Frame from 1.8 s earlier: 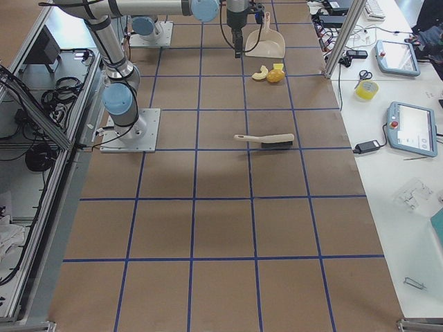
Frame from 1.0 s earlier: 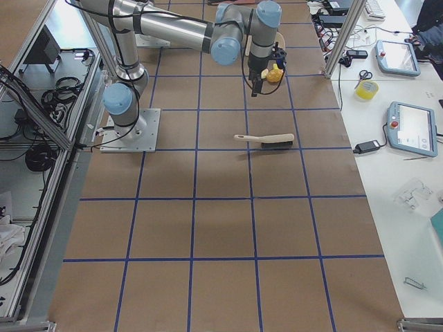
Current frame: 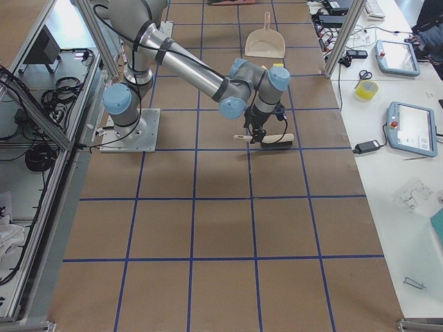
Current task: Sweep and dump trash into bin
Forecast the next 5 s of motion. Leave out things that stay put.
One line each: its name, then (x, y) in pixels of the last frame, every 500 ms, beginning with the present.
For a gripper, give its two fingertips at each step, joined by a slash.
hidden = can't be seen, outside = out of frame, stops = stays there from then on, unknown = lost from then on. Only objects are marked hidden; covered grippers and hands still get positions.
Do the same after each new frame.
beige hand brush: (269, 140) (269, 140) (269, 140) (269, 140) (268, 140) (268, 137) (268, 129) (267, 114) (265, 98) (264, 83) (264, 78)
robot's left gripper: outside/(247, 2) (268, 6)/(254, 8) (274, 16)/(260, 16) (272, 18)/(258, 18) (271, 21)/(258, 20) (269, 23)/(261, 22) (269, 23)/(262, 23) (268, 24)/(263, 24) stops
robot's right gripper: (245, 129)/(251, 144) (239, 131)/(245, 145) (239, 134)/(244, 146) (240, 135)/(244, 146) (240, 137)/(243, 145) (241, 137)/(242, 142) (242, 126)/(242, 131) (241, 103)/(241, 107) (240, 83)/(240, 87) (238, 77)/(238, 81) (240, 74)/(240, 77)

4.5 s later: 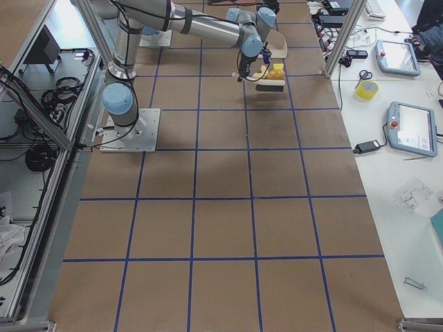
beige hand brush: (264, 83) (264, 78) (263, 73) (261, 65) (262, 57) (264, 50) (266, 43) (267, 41) (265, 43) (258, 49) (252, 55)
pale curved peel piece: (260, 74) (260, 74) (259, 71) (257, 64) (256, 60) (256, 58) (255, 57) (255, 57) (255, 56) (256, 54) (257, 53)
orange bread roll: (276, 76) (276, 73) (275, 68) (273, 59) hidden hidden hidden hidden (276, 48) (279, 46) (281, 44)
yellow sponge piece: (278, 67) (277, 65) (276, 61) (274, 53) hidden hidden hidden hidden hidden hidden (271, 44)
robot's right gripper: (238, 78)/(238, 81) (240, 74)/(240, 77) (239, 68)/(240, 71) (238, 61)/(238, 64) (238, 54)/(238, 57) (240, 47)/(240, 50) (242, 39)/(242, 43) (243, 35)/(243, 38) (242, 39)/(242, 42) (238, 43)/(238, 46) (228, 46)/(228, 49)

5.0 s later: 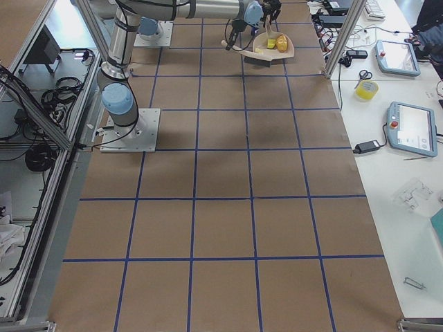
beige hand brush: (252, 55) (258, 69) (266, 85) (273, 103) (277, 122) (274, 130) (272, 134) (269, 139) stops
beige dustpan: (273, 44) (275, 42) (264, 30) (244, 12) hidden hidden hidden hidden hidden hidden hidden
robot's left gripper: (270, 27)/(265, 28) (270, 27)/(265, 27) (269, 18)/(264, 19) (261, 0)/(256, 0) outside outside outside outside outside outside outside
robot's right gripper: (228, 47)/(227, 50) (234, 59)/(233, 62) (245, 75)/(245, 79) (250, 95)/(250, 99) (249, 117)/(250, 122) (248, 133)/(248, 138) (244, 138)/(244, 143) (242, 135)/(242, 140) (240, 136)/(241, 141) (240, 137)/(240, 142) (241, 136)/(241, 145)

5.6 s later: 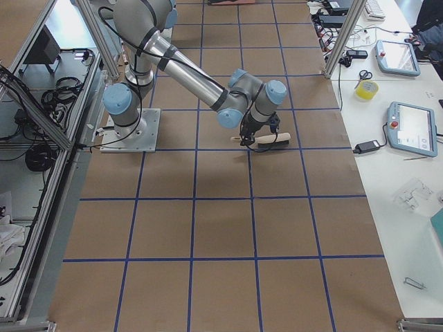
robot's right gripper: (241, 136)/(242, 145) (242, 133)/(243, 145) (250, 120)/(251, 137) (252, 99)/(253, 116) (254, 83)/(255, 100) (256, 58)/(255, 74) (250, 37)/(248, 51) (247, 33)/(247, 47) stops

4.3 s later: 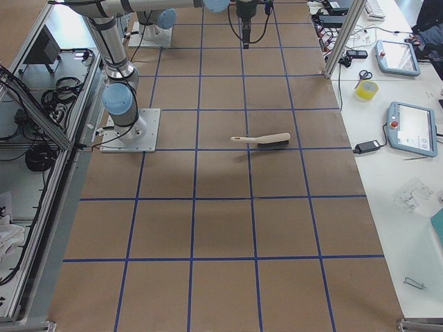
beige dustpan: hidden hidden hidden (269, 20) (268, 27) (267, 37) (265, 41) stops
robot's left gripper: outside outside outside outside (271, 12)/(266, 12) (270, 21)/(265, 21) (269, 22)/(264, 22) (268, 22)/(263, 21) (269, 22)/(263, 22) (273, 18)/(262, 18) (276, 8)/(261, 9)

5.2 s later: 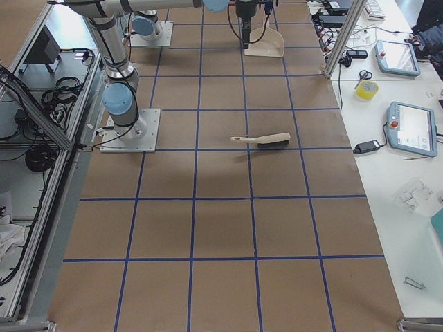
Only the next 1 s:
robot's left gripper: (276, 7)/(260, 10) outside/(251, 2) outside

